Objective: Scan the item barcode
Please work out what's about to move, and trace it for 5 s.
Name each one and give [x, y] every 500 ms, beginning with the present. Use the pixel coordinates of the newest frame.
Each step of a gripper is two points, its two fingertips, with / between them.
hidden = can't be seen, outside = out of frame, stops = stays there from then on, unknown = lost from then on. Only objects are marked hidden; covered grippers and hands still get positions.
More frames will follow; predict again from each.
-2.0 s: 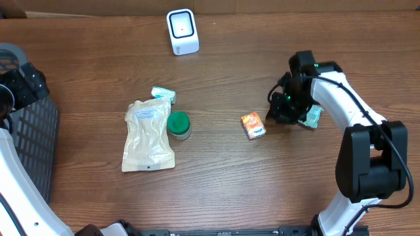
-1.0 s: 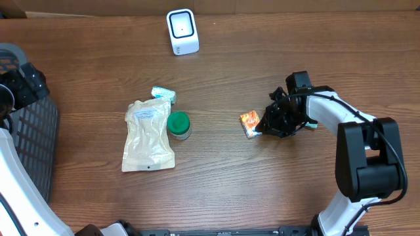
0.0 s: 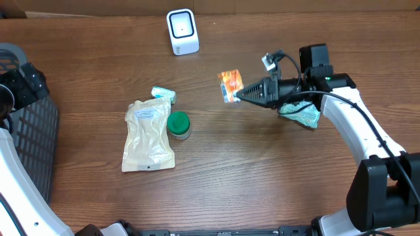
orange tissue pack: [231, 86] [229, 68] [229, 69] [234, 71] [237, 34] hidden hidden hidden hidden hidden [237, 21]
robot's right gripper: [238, 95]/[238, 95] [236, 80]/[236, 80] [236, 80]/[236, 80] [243, 95]/[243, 95] [257, 59]/[257, 59] [222, 20]/[223, 20] [205, 20]/[205, 20] [195, 27]/[195, 27] [193, 27]/[193, 27] [196, 31]/[196, 30] [269, 45]/[269, 45]

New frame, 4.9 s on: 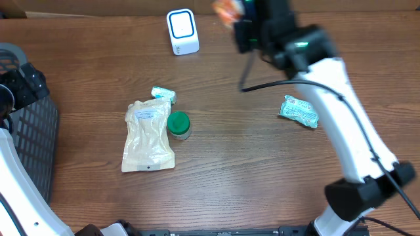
orange tissue pack: [228, 11] [270, 62] [307, 106] stops
jar with green lid: [179, 125] [179, 125] [179, 125] [179, 125] [179, 125] [179, 125] [179, 125] [179, 125] [179, 125] [191, 126] [210, 126]
robot's right gripper: [248, 29]/[248, 29] [300, 84]/[301, 84] [312, 114]/[312, 115] [309, 102]/[325, 110] [233, 78]/[258, 76] [170, 97]/[197, 79] [164, 123]/[188, 105] [166, 132]/[187, 115] [170, 132]/[186, 119] [185, 132]/[199, 120] [214, 131]/[227, 116]

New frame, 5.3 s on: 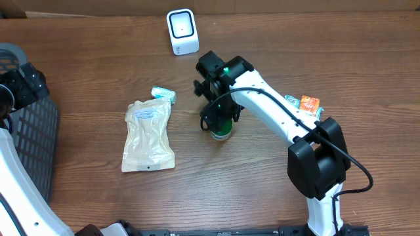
jar with green lid: [221, 127] [221, 127] [221, 127] [221, 127] [224, 131] [228, 136] [228, 137] [228, 137] [227, 132] [220, 125] [219, 123]
robot's right gripper: [213, 128]/[228, 113] [210, 112]/[242, 109] [213, 109]/[242, 115] [216, 118]/[243, 126] [218, 122]/[237, 124] [219, 133]/[240, 121] [210, 129]/[239, 127] [217, 136]/[241, 136] [221, 137]/[240, 132] [217, 133]/[233, 115] [210, 127]/[228, 106]

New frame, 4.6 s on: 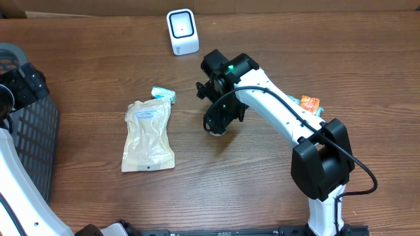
jar with green lid: [219, 123] [219, 123] [219, 122] [219, 122] [220, 120] [215, 115] [214, 97] [216, 76] [216, 68] [220, 76] [226, 91]
robot's right gripper: [216, 131]/[232, 113] [208, 125]/[226, 103] [210, 127]/[227, 106] [210, 128]/[225, 109] [213, 125]/[225, 111] [211, 119]/[224, 108] [210, 92]/[222, 89] [223, 66]/[227, 70] [222, 59]/[226, 66] [222, 61]/[229, 67] [220, 86]/[238, 83]

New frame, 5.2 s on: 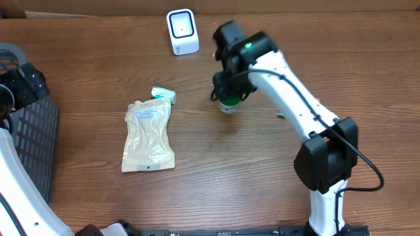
orange tissue pack: [308, 108] [308, 108] [308, 108] [308, 108] [308, 108] [308, 108] [308, 108] [308, 108] [308, 108] [308, 108] [322, 110]
flat teal wipes packet: [301, 111] [301, 111] [301, 111] [301, 111] hidden [301, 111] [301, 111] [301, 111] [301, 111] [301, 111] [317, 113]
jar with green lid: [229, 99] [233, 104] [217, 96] hidden hidden [183, 9] hidden hidden [227, 113] [261, 105] [287, 102]
robot's right gripper: [222, 98]/[239, 92] [224, 104]/[240, 97] [211, 97]/[223, 86] [192, 43]/[204, 27] [179, 7]/outside [180, 24]/[191, 10] [178, 25]/[189, 11] [177, 38]/[190, 23] [210, 106]/[224, 95] [255, 101]/[270, 95] [284, 99]/[301, 98]

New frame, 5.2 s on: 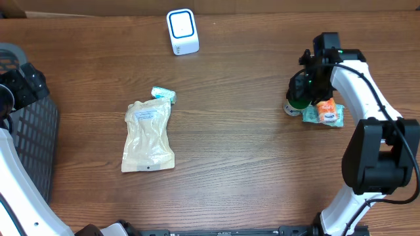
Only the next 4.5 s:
cream plastic pouch: [148, 135] [148, 135] [148, 135] [148, 135] [148, 135] [148, 135] [146, 137] [159, 134] [174, 130] hidden
robot's right gripper: [291, 98]/[308, 98] [284, 104]/[313, 103] [271, 57]/[297, 64] [201, 77]/[223, 77] [156, 124]/[173, 120] [151, 137]/[167, 133] [150, 140]/[161, 136] [164, 142]/[164, 142] [197, 110]/[197, 110] [245, 102]/[245, 102]

